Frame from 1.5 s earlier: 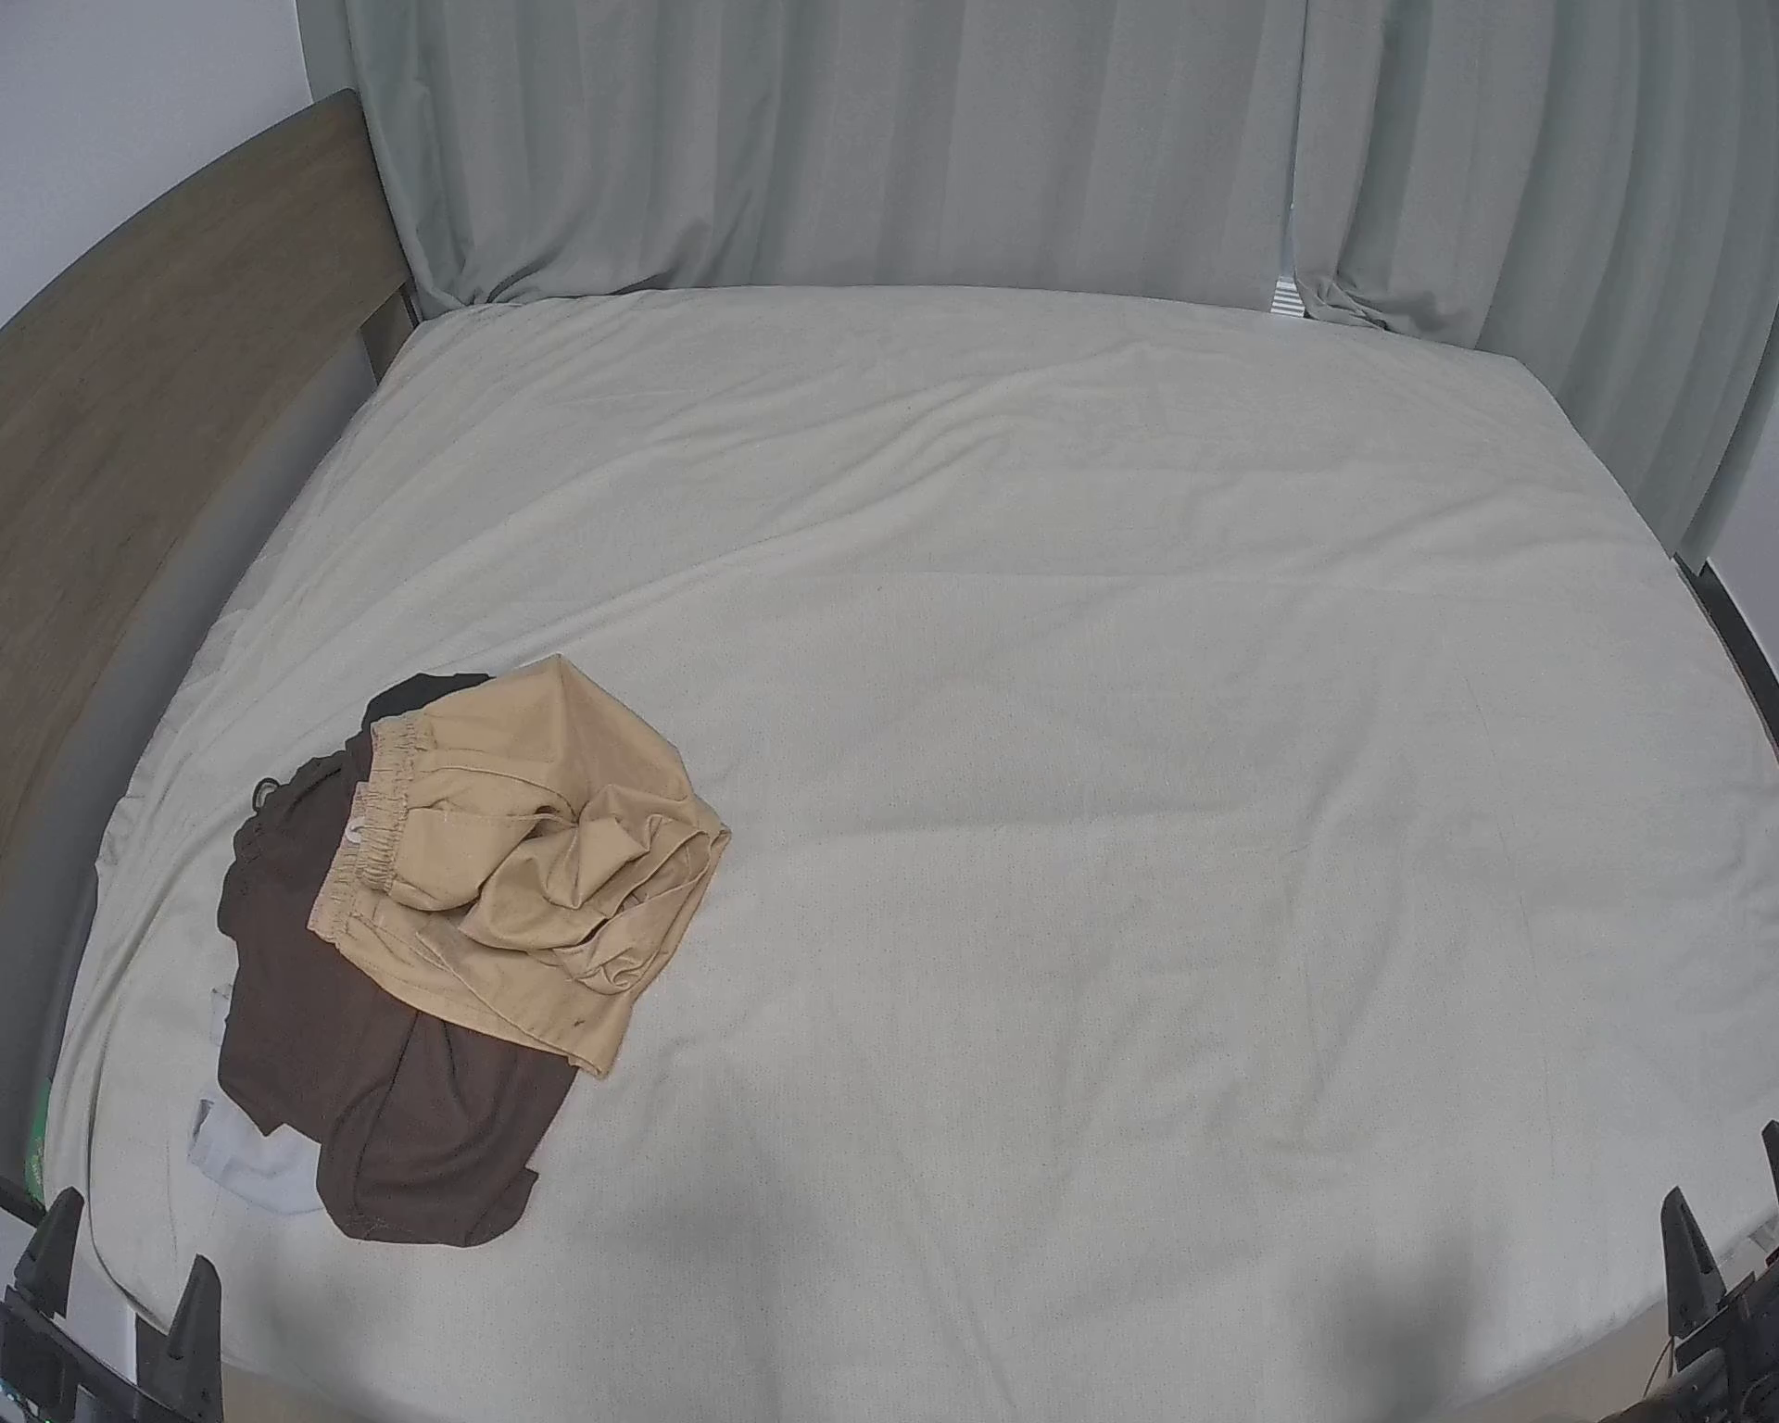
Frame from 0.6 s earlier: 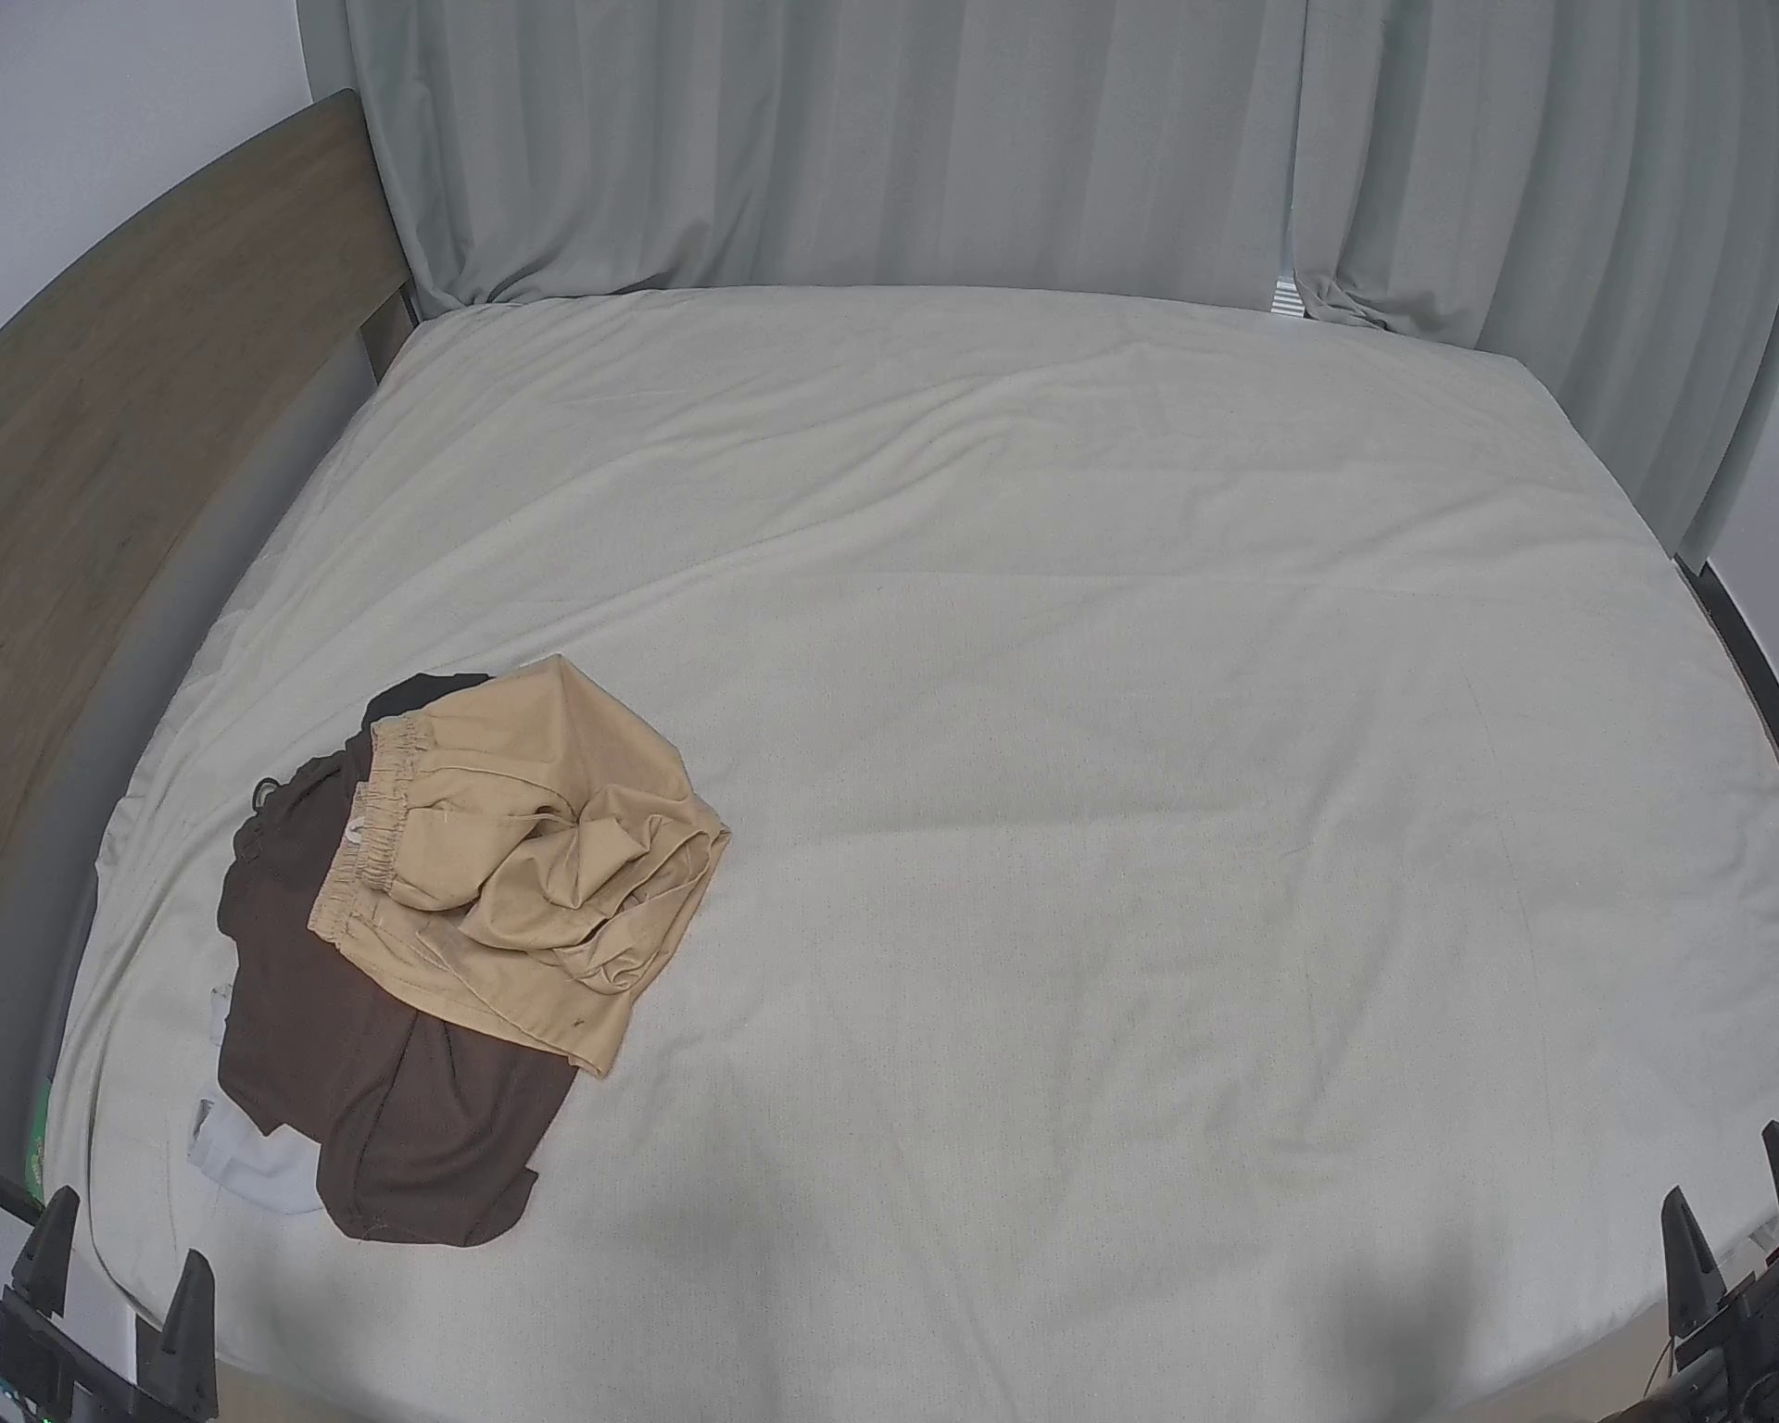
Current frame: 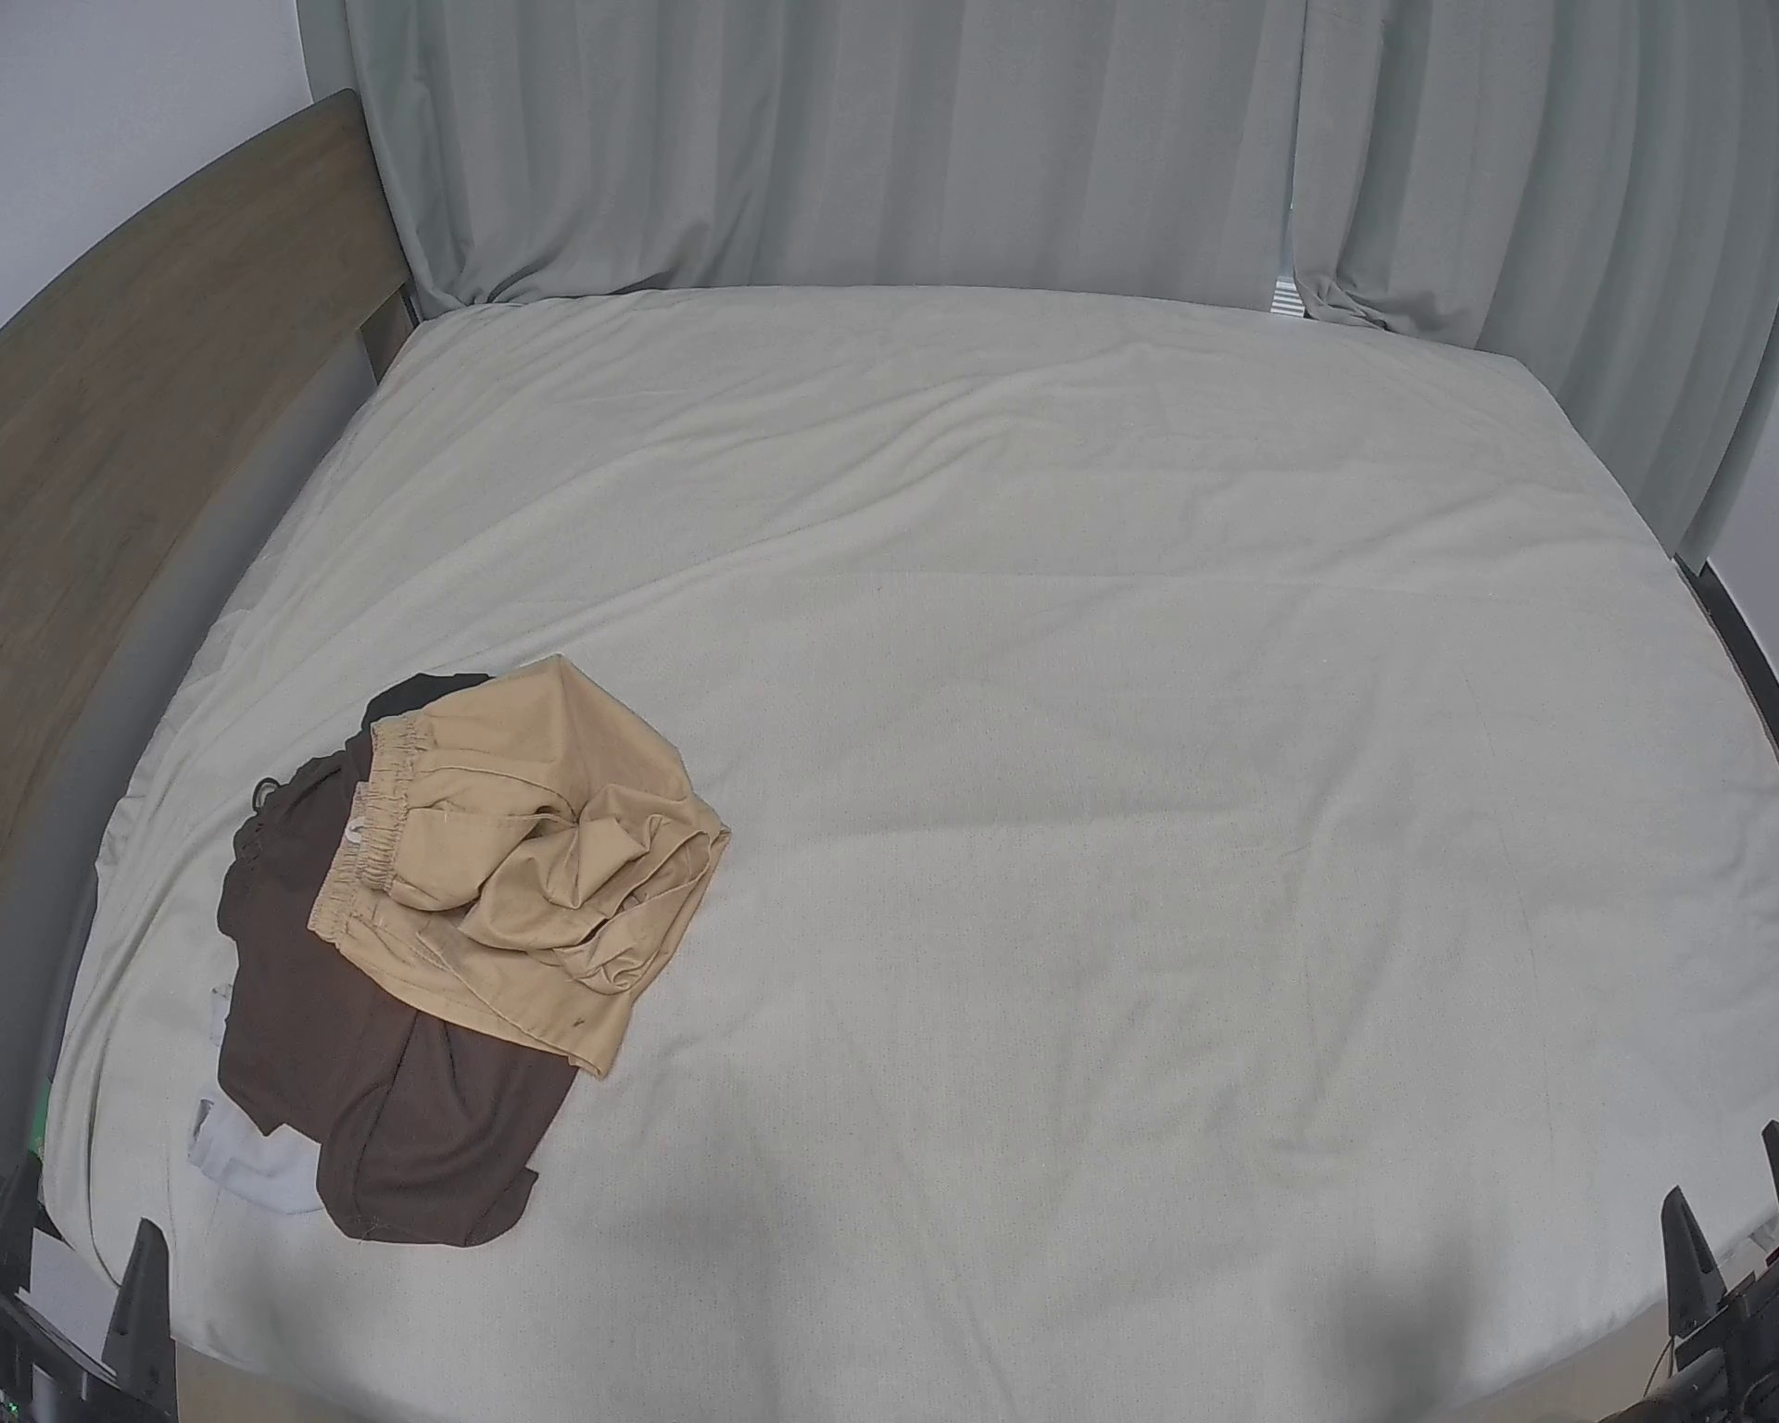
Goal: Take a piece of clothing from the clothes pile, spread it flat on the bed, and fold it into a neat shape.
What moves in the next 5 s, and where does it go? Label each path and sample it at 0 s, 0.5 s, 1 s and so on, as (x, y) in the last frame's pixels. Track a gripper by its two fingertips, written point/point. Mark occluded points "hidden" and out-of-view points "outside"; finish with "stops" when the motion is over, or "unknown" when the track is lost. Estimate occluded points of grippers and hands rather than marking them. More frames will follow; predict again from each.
robot's left gripper: (33, 1151)/(145, 1221) (62, 1132)/(142, 1207) (72, 1033)/(124, 1083) (144, 956)/(207, 985) (225, 890)/(284, 899) (240, 862)/(276, 855) (240, 799)/(262, 774) (250, 773)/(272, 738) (277, 746)/(306, 710) (307, 769)/(339, 737) (332, 793)/(374, 773)

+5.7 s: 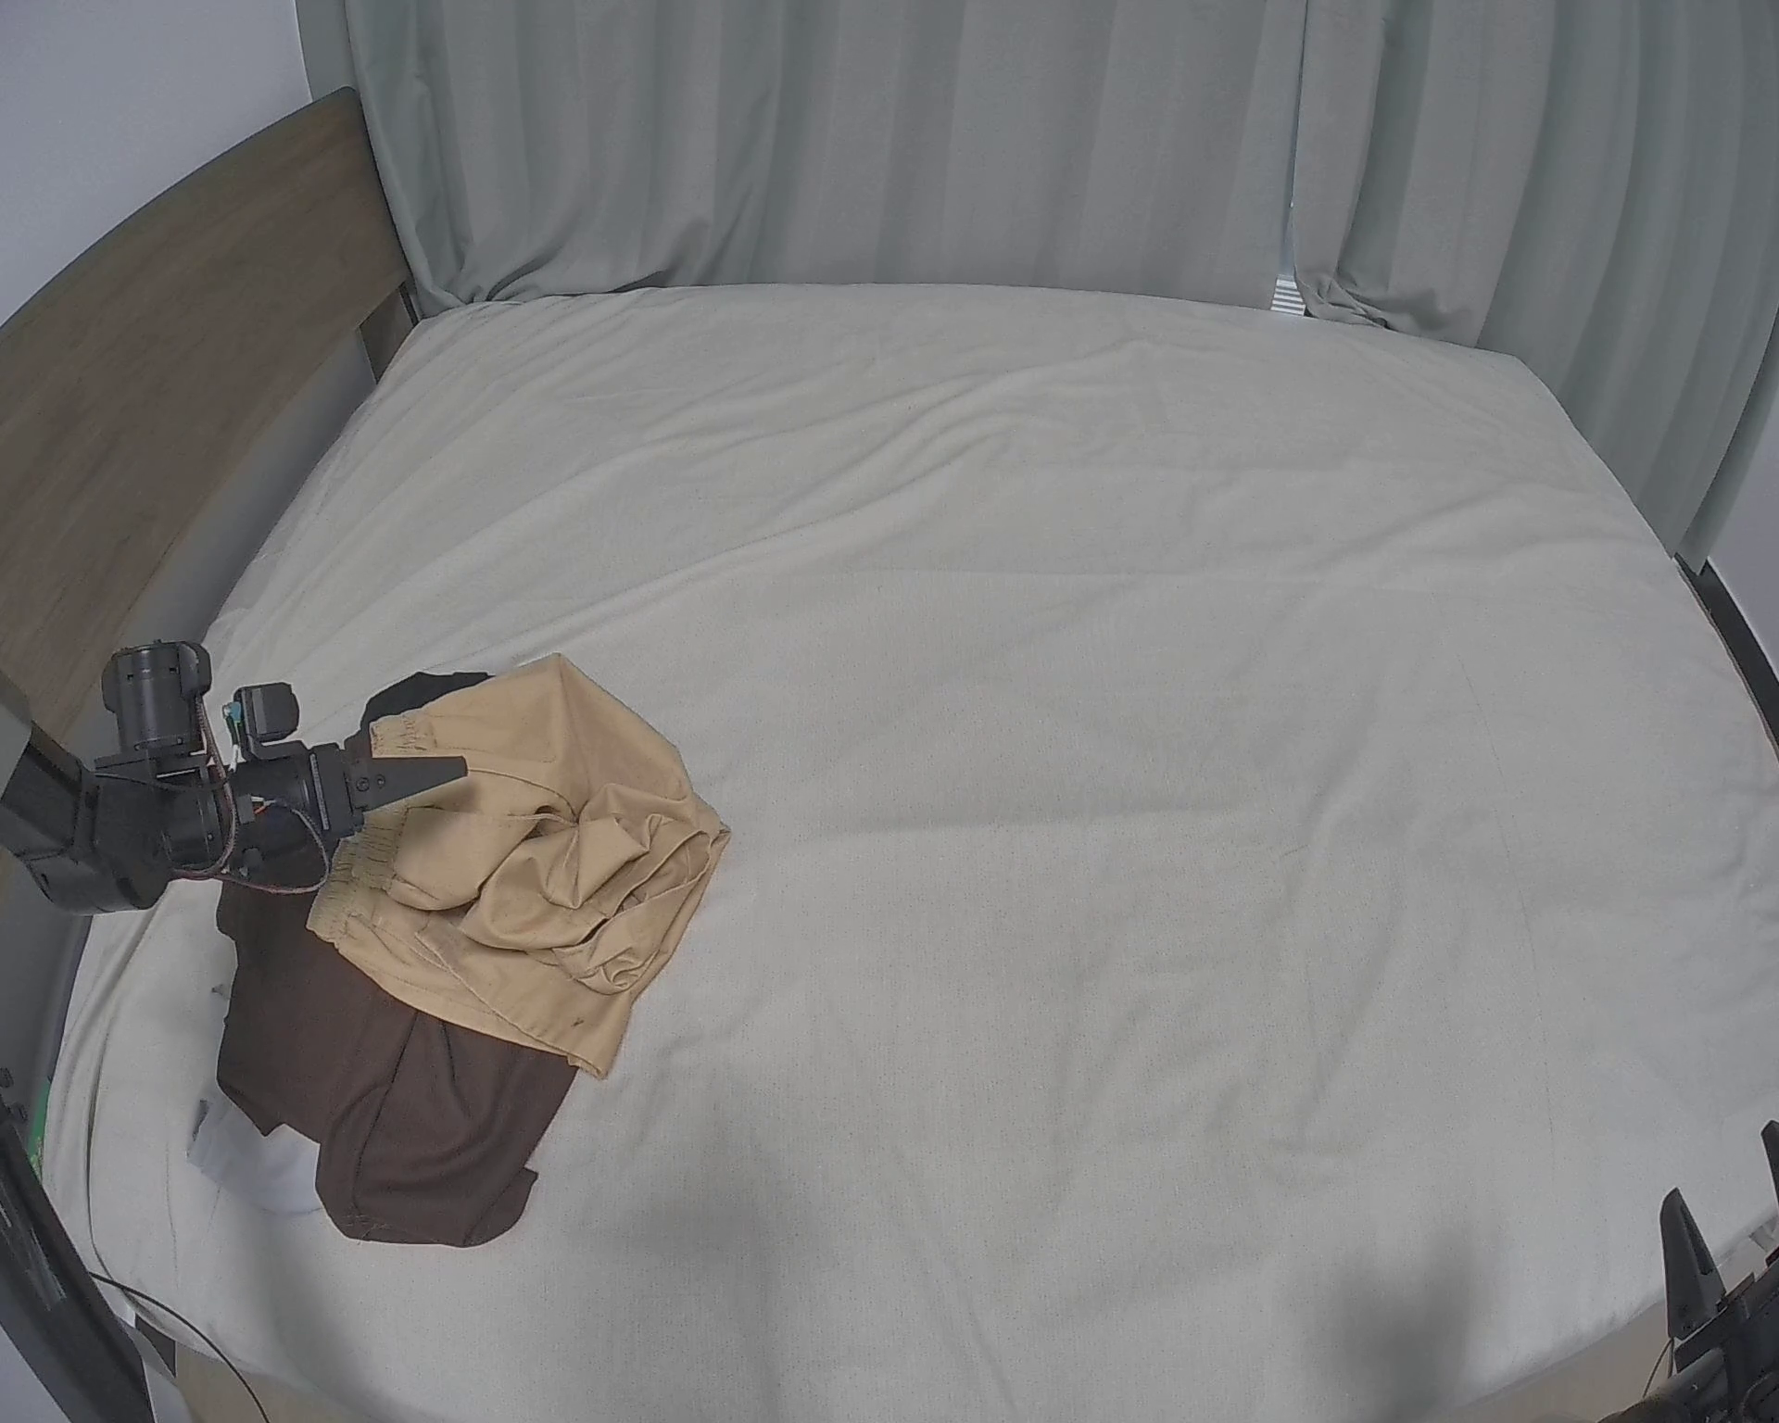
tan drawstring pants: (523, 862) (524, 862) (525, 860) (525, 859) (527, 859) (535, 860) (549, 856) (575, 845) (655, 831) (753, 854) (844, 896)
robot's left gripper: (407, 781)/(456, 765) (434, 787)/(485, 774) (459, 789)/(463, 788) (435, 789)/(438, 787) (413, 768)/(416, 766) (415, 714)/(417, 709) (438, 621)/(439, 614) (488, 558)/(490, 549) (591, 505)/(592, 493) (743, 502)/(745, 489) (923, 528)/(928, 515)

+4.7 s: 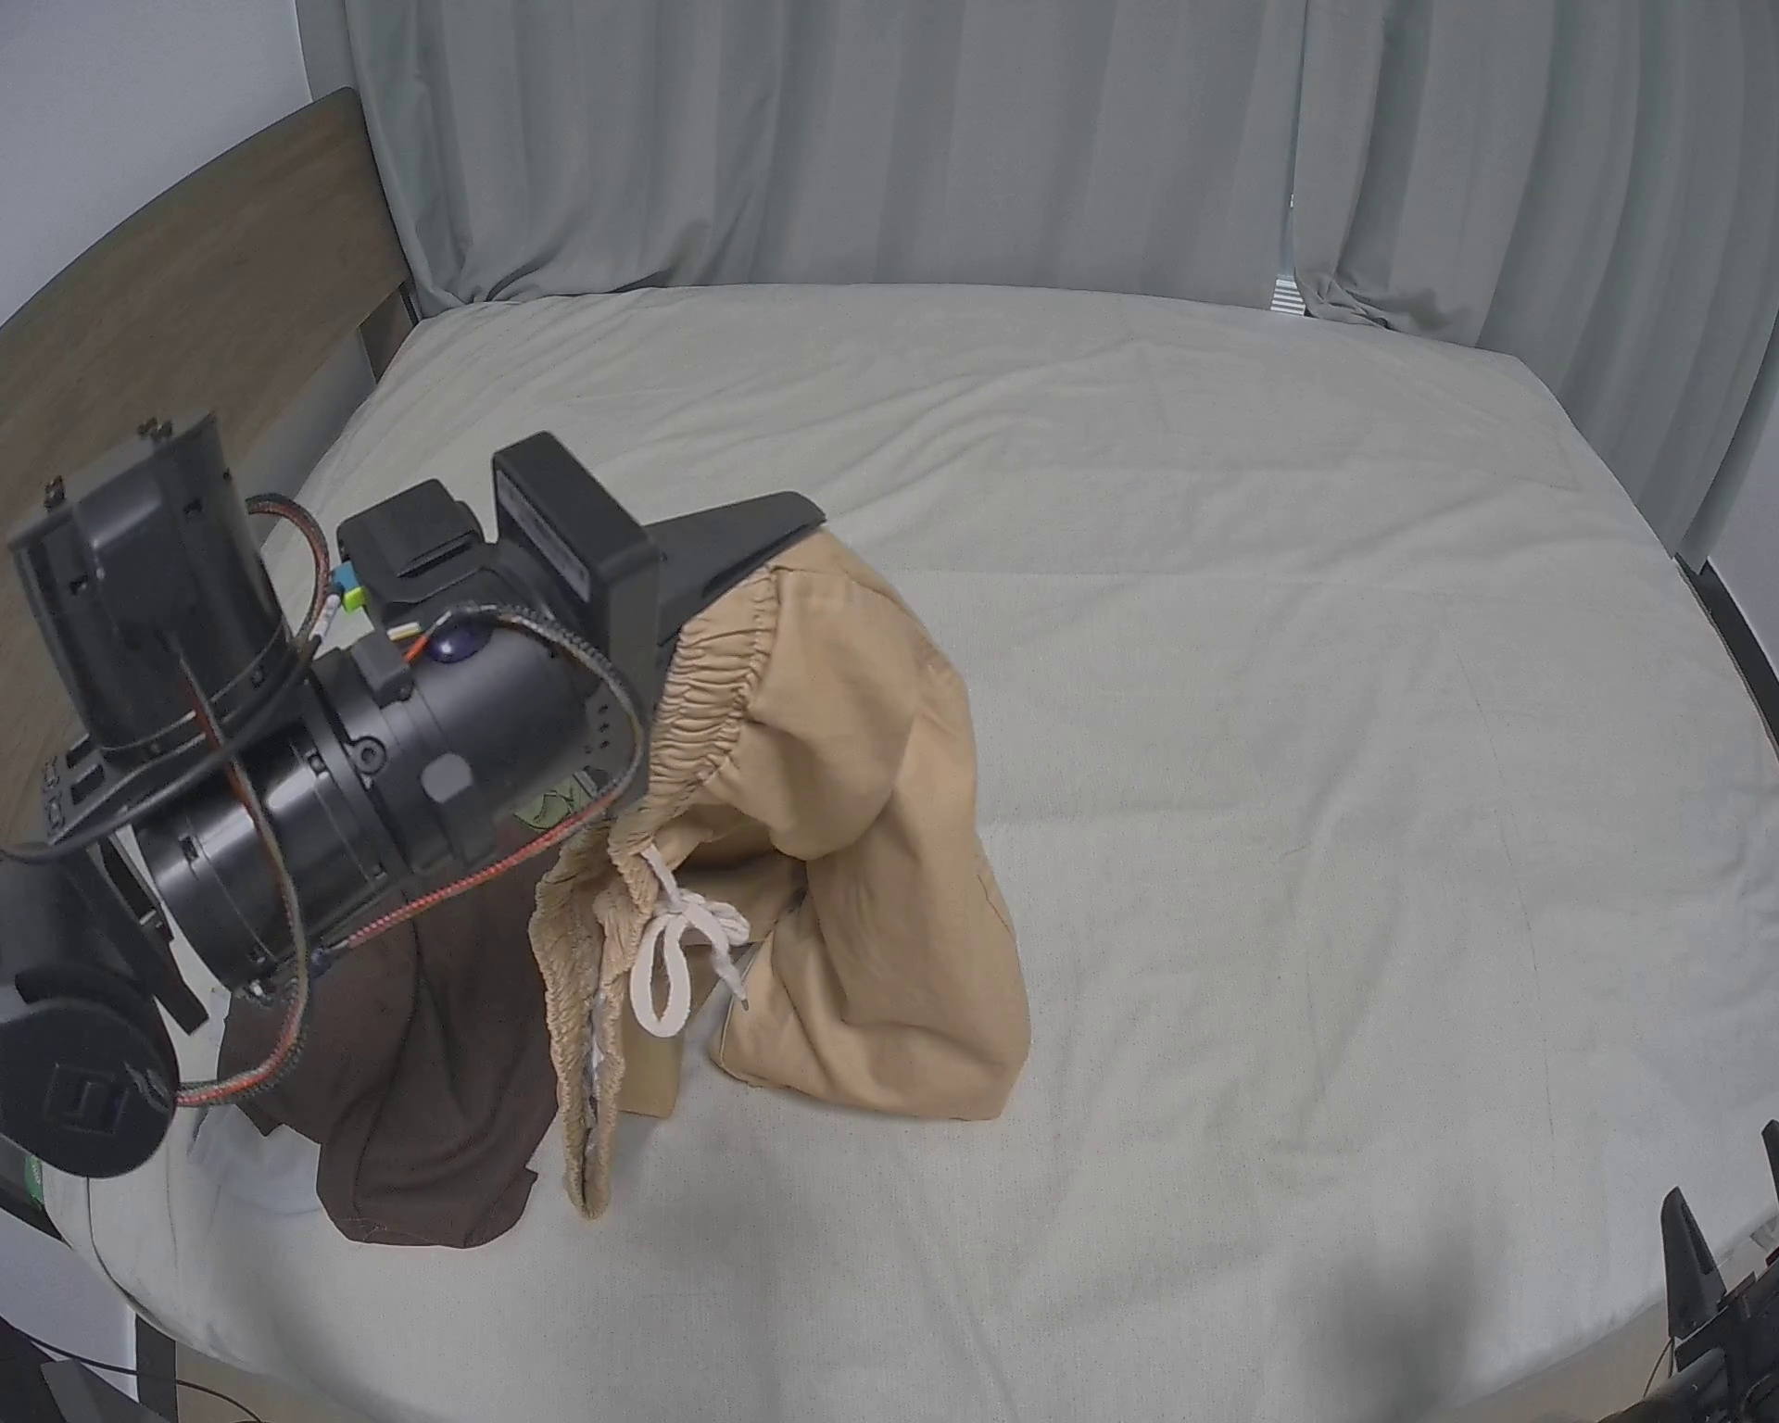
tan drawstring pants: (789, 867) (881, 914) (978, 962) (1176, 889) (1249, 870) (1132, 931) (1015, 992) (984, 1004) (958, 1006) stops
robot's left gripper: (804, 517)/(807, 504) (1023, 562)/(1028, 550) (1234, 646)/(1242, 636) (1431, 502)/(1438, 489) (1338, 139)/(1338, 119) (1065, 537)/(1068, 524) (912, 806)/(917, 805) (789, 846)/(794, 848) (681, 889)/(685, 892) (633, 891)/(637, 894) (632, 890)/(636, 893)

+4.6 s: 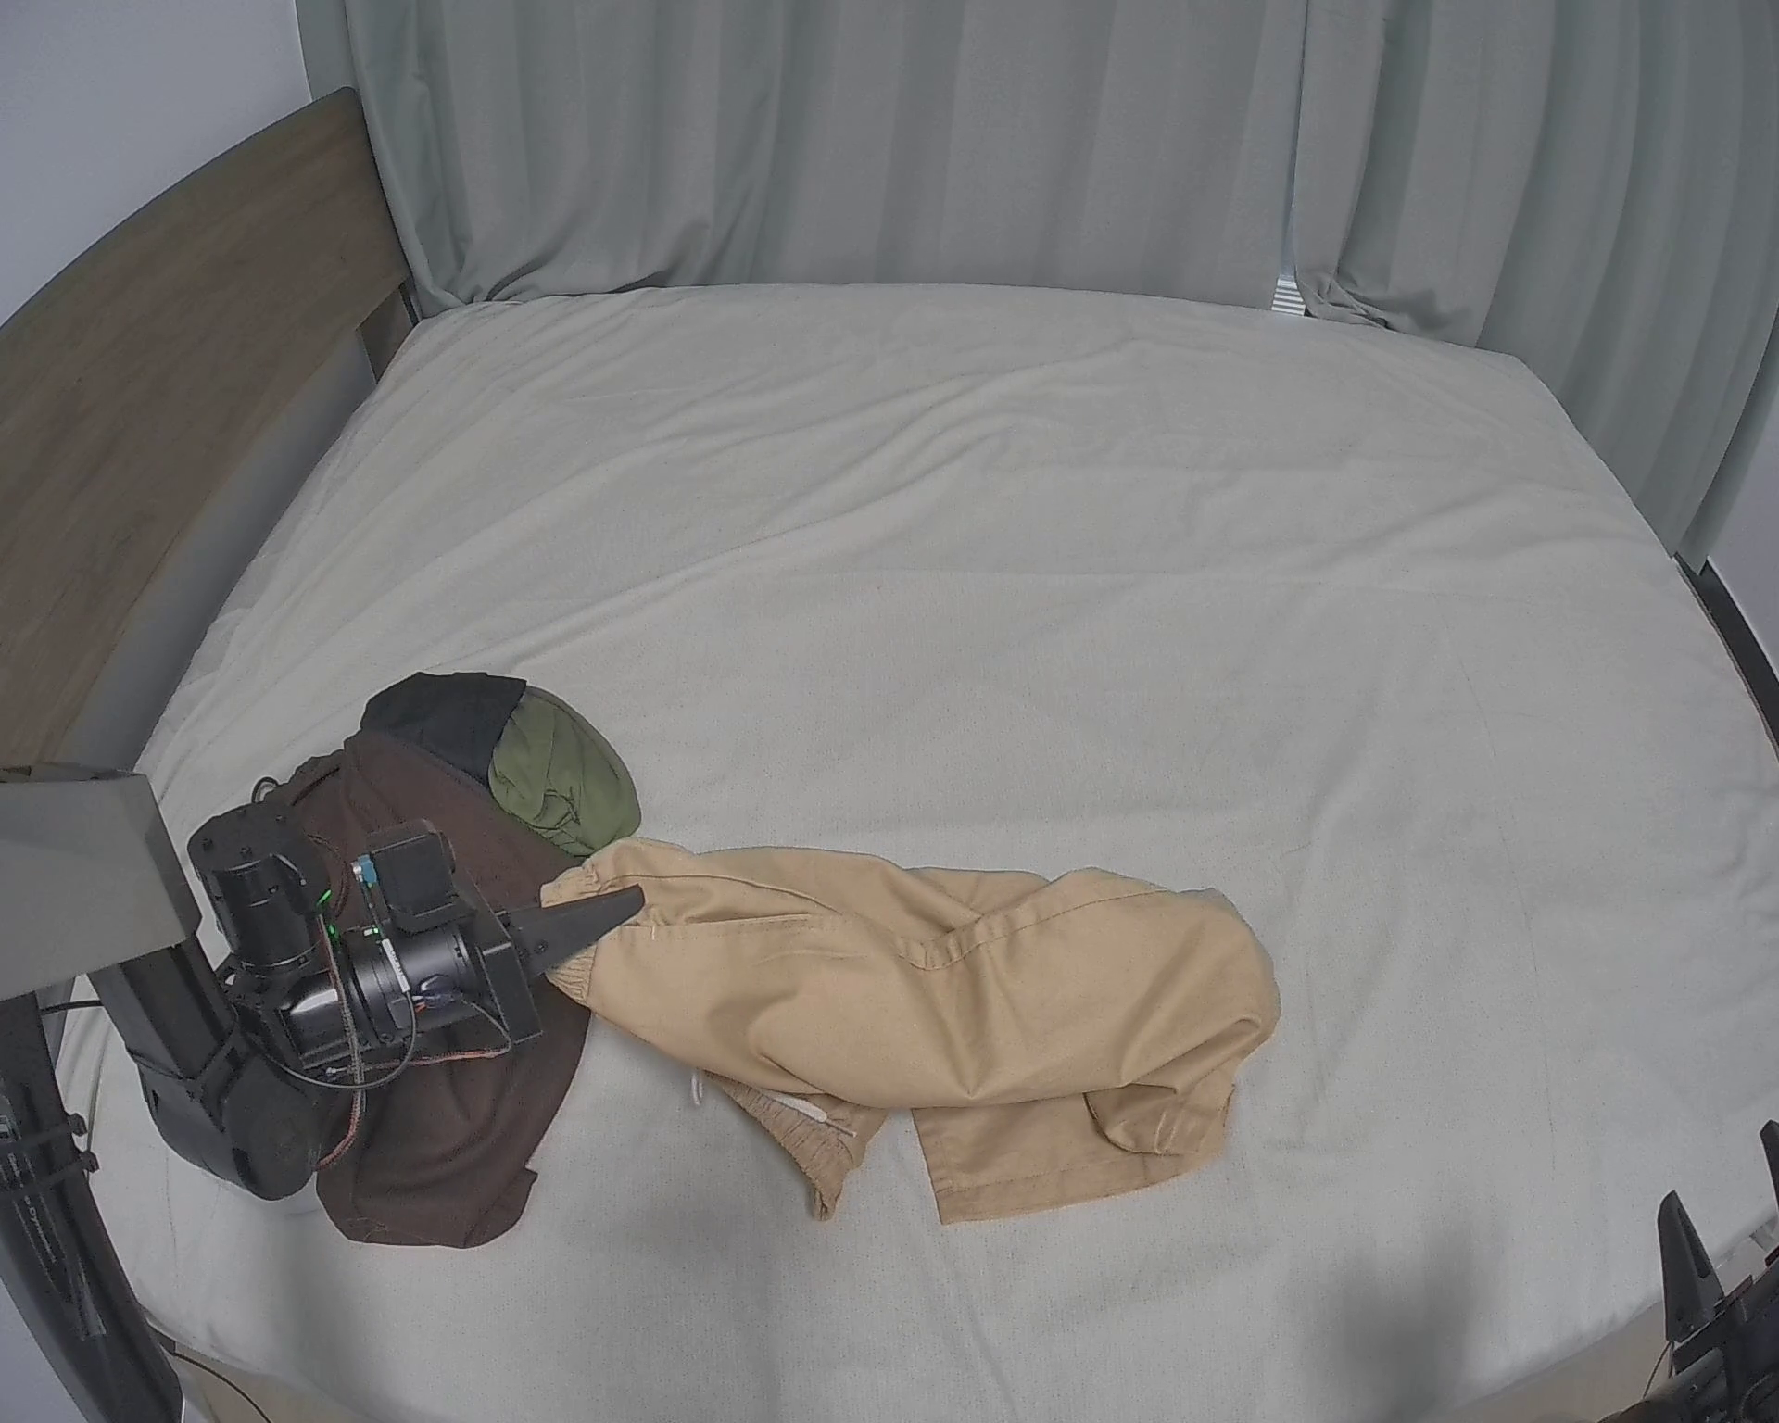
robot's left gripper: (632, 890)/(636, 894) (633, 889)/(636, 893) (633, 887)/(636, 891) (632, 883)/(636, 887) (630, 876)/(634, 879) (631, 881)/(635, 885) (610, 870)/(614, 873) stops
robot's right gripper: (1678, 1186)/(1771, 1121) (1677, 1187)/(1769, 1122) (1749, 1121)/outside (1740, 1021)/outside (1638, 918)/(1687, 897) (1550, 841)/(1602, 833) (1438, 835)/(1502, 835) (1359, 845)/(1419, 875) (1306, 862)/(1362, 902) (1231, 910)/(1289, 955) (1202, 902)/(1251, 962)

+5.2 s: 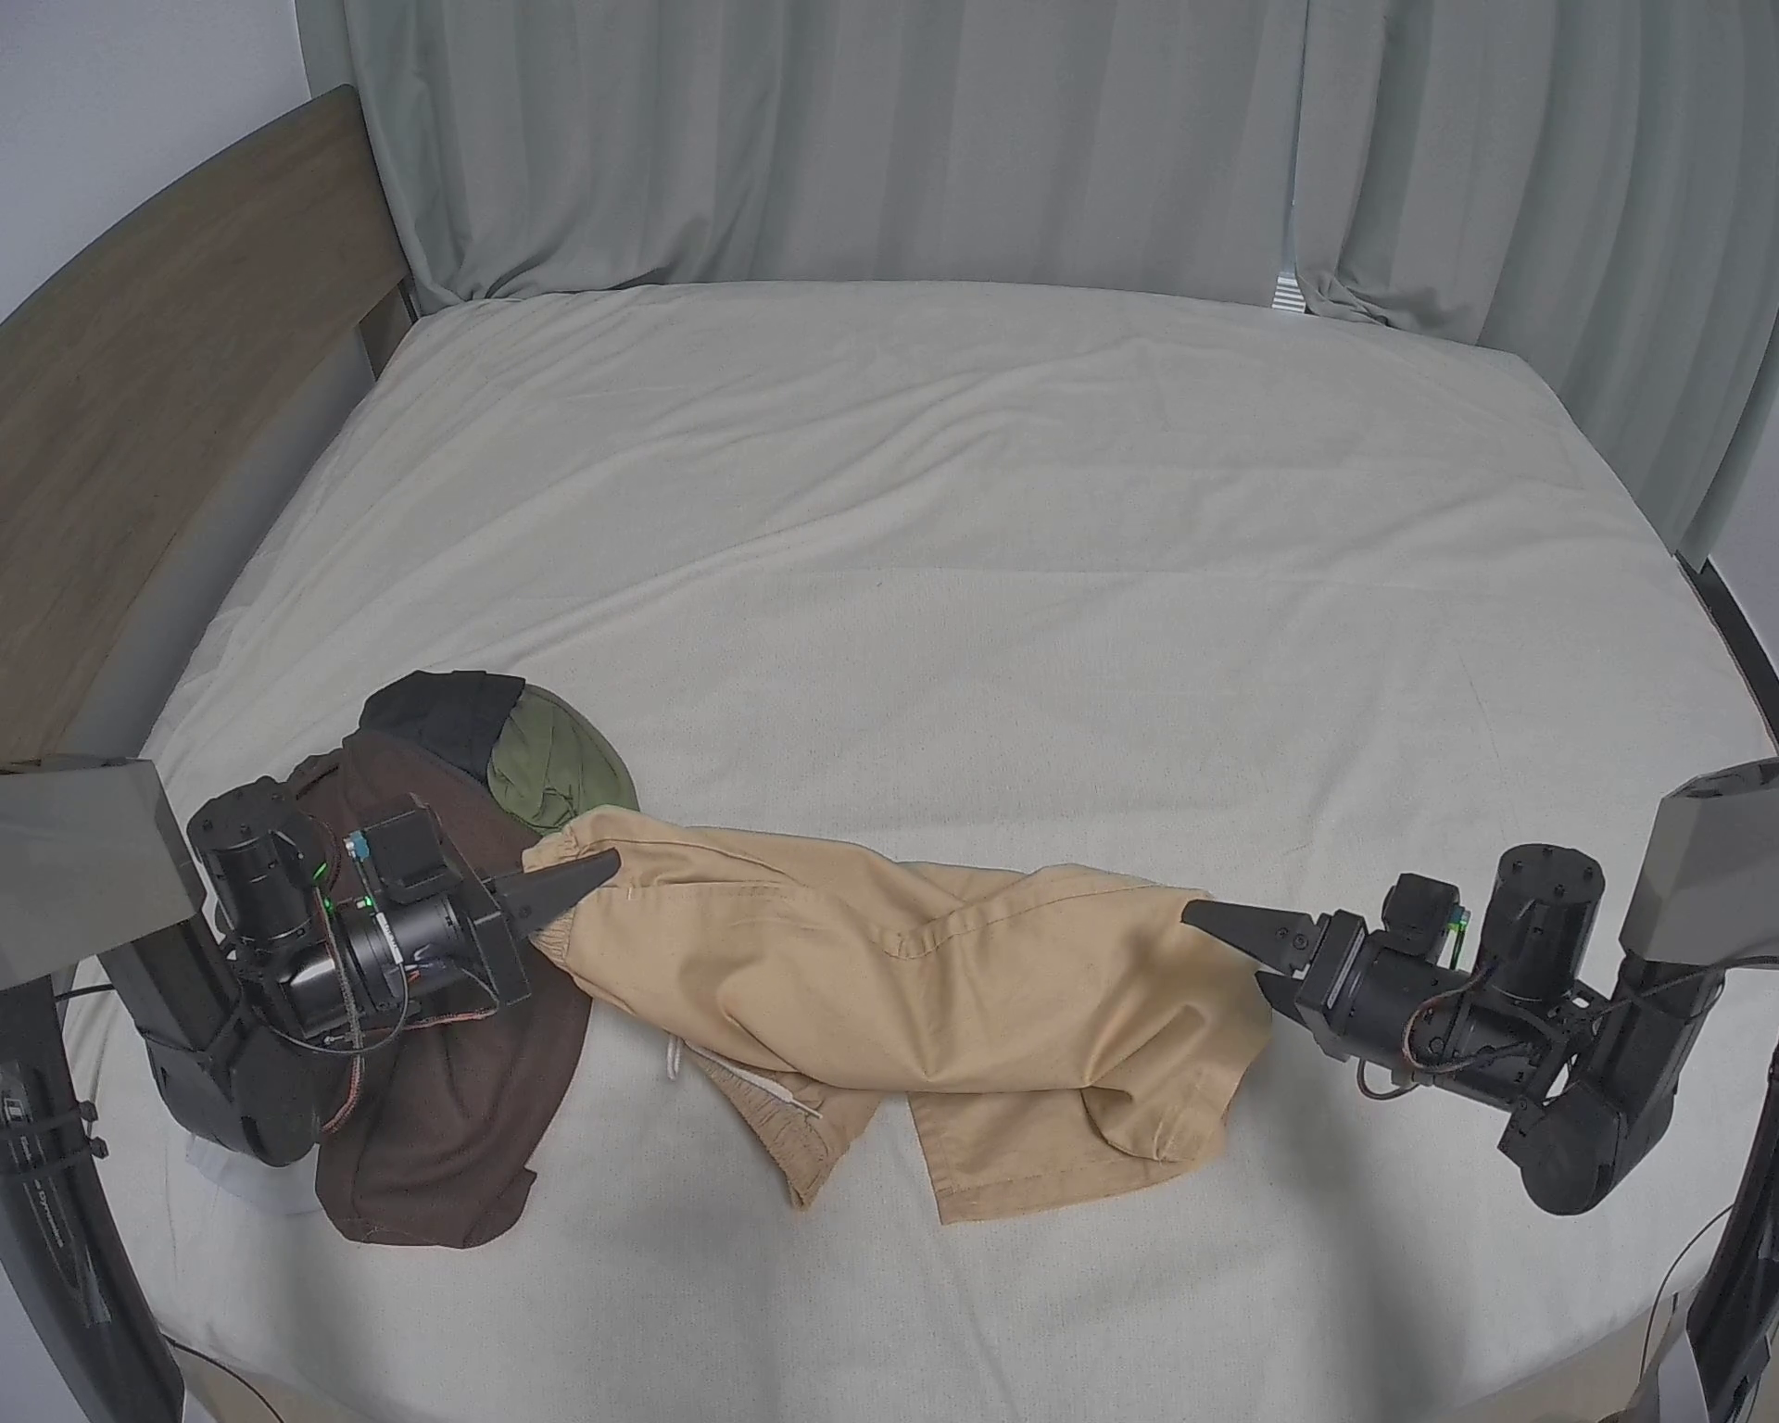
tan drawstring pants: (934, 992) (916, 994) stops
robot's right gripper: (1194, 902)/(1239, 962) (1150, 983)/(1194, 1031) (1150, 1106)/(1152, 1107) (1133, 1184)/(1136, 1184) (1137, 1045)/(1198, 1073) (1133, 985)/(1190, 1024) (1147, 935)/(1191, 988) (1105, 1015)/(1160, 1056) (1108, 945)/(1155, 995) (1142, 890)/(1177, 952) (1159, 874)/(1192, 938)

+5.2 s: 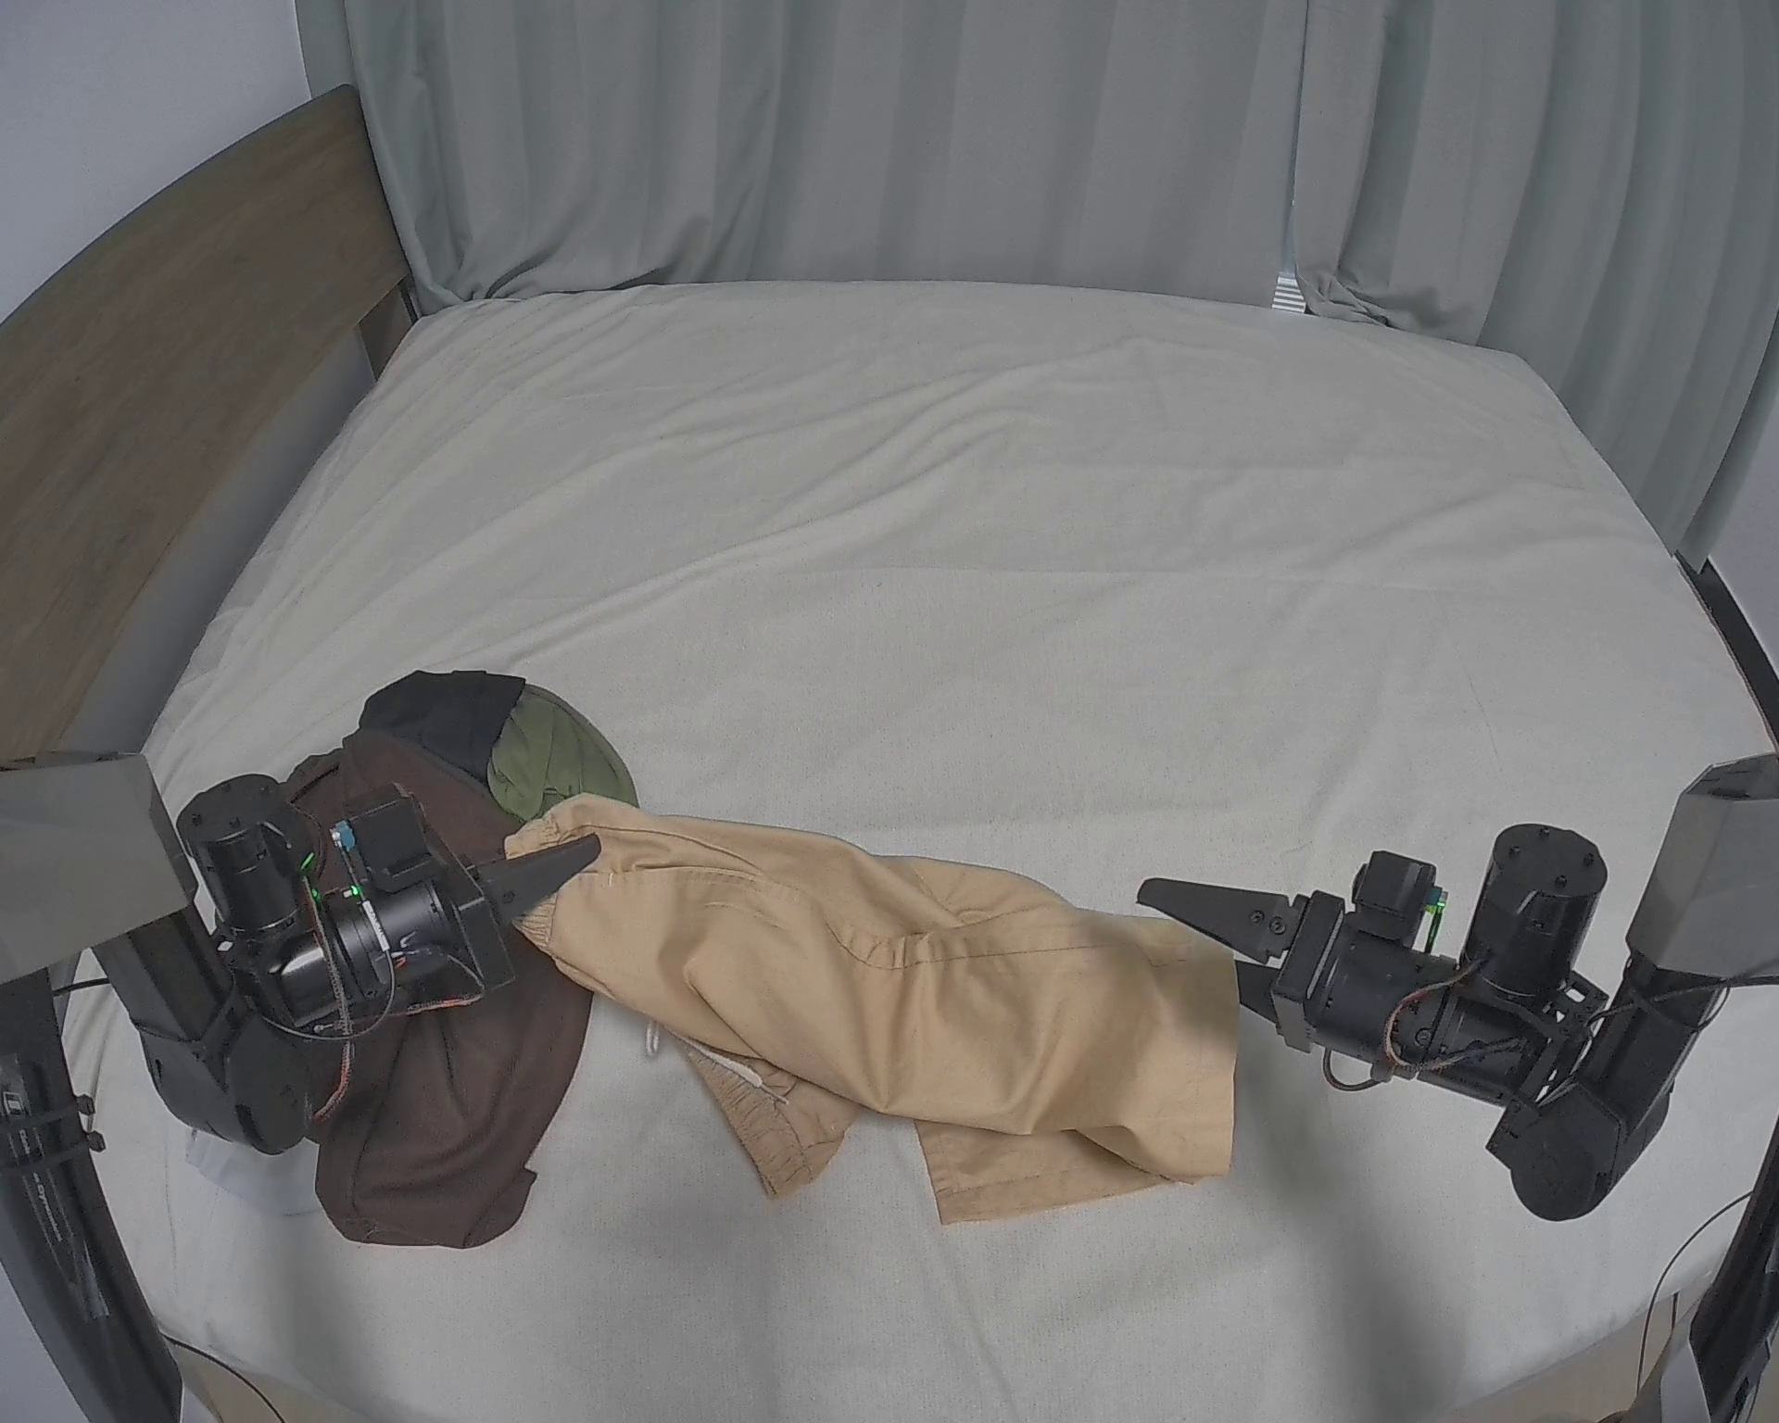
tan drawstring pants: (906, 998) (903, 998) (908, 991) (918, 965) (927, 928) (926, 894) (930, 866) (938, 857) (947, 849) (953, 840) (950, 832)
robot's left gripper: (586, 837)/(590, 841) (586, 837)/(590, 840) (585, 827)/(589, 831) (578, 759)/(581, 762) (562, 694)/(566, 697) (533, 626)/(536, 629) (514, 610)/(517, 612) (518, 638)/(521, 640) (536, 675)/(539, 677) (532, 678)/(535, 680) (545, 650)/(549, 652)
robot's right gripper: (1150, 883)/(1186, 946) (1137, 910)/(1162, 950) (1165, 911)/(1167, 915) (1206, 852)/(1207, 855) (1263, 774)/(1264, 777) (1296, 728)/(1296, 731) (1348, 667)/(1348, 670) (1390, 624)/(1390, 628) (1412, 614)/(1412, 618) (1421, 613)/(1422, 617) (1406, 574)/(1406, 578)

